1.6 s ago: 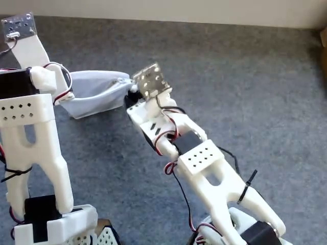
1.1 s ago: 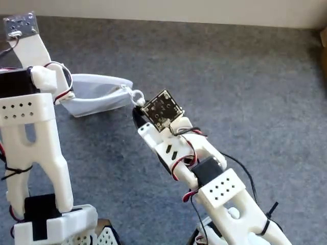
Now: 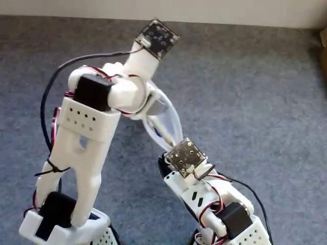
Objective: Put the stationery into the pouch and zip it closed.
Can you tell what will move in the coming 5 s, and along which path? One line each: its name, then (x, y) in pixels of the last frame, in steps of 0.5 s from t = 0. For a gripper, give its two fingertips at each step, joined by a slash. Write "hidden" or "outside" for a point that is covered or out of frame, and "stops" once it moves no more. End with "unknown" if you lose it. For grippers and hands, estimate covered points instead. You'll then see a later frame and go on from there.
translucent zipper pouch: (157, 113) (175, 111) (192, 109) (197, 107) (198, 110) (197, 111) (196, 112) (197, 113) (196, 112) (195, 111) (192, 111)
left gripper: (142, 94)/(167, 106) (139, 99)/(163, 119) (136, 104)/(159, 131) (142, 111)/(162, 149) (159, 120)/(176, 152) (167, 119)/(181, 147) (173, 118)/(183, 139) (183, 122)/(183, 131) (184, 122)/(183, 128) (183, 121)/(182, 127) (180, 121)/(180, 127)
right gripper: (161, 155)/(167, 153) (168, 151)/(173, 148) (175, 147)/(180, 144) (180, 139)/(186, 137) (184, 146)/(191, 143) (186, 150)/(193, 145) (189, 153)/(196, 148) (192, 156)/(200, 152) (206, 137)/(214, 134) (221, 122)/(229, 119) (234, 113)/(242, 110)

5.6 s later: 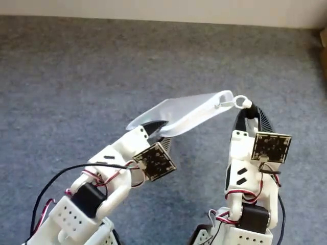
translucent zipper pouch: (180, 113) (170, 118) (158, 121) (134, 110) (122, 106) (125, 112) (127, 118) (130, 126) (134, 134) stops
left gripper: (168, 121)/(169, 127) (158, 128)/(160, 133) (146, 131)/(150, 135) (133, 118)/(136, 122) (129, 113)/(134, 118) (131, 118)/(145, 130) (127, 122)/(148, 137) (124, 123)/(136, 131) (121, 125)/(124, 126) (104, 137)/(107, 138) (100, 147)/(104, 148)
right gripper: (246, 108)/(253, 105) (243, 108)/(252, 105) (239, 109)/(250, 107) (227, 118)/(249, 115) (219, 123)/(249, 119) (219, 123)/(249, 119) (219, 123)/(246, 120) (217, 123)/(234, 121) (215, 123)/(223, 123) (207, 141)/(211, 141) (205, 149)/(208, 148)

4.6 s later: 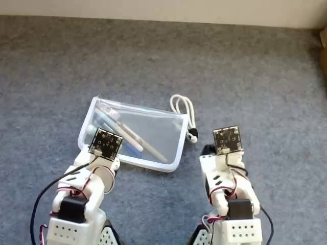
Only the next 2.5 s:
left gripper: (101, 140)/(105, 141) (100, 149)/(103, 150) (98, 164)/(102, 165) stops
right gripper: (205, 146)/(209, 145) (204, 150)/(208, 149) (204, 164)/(208, 163) (205, 173)/(209, 173) stops

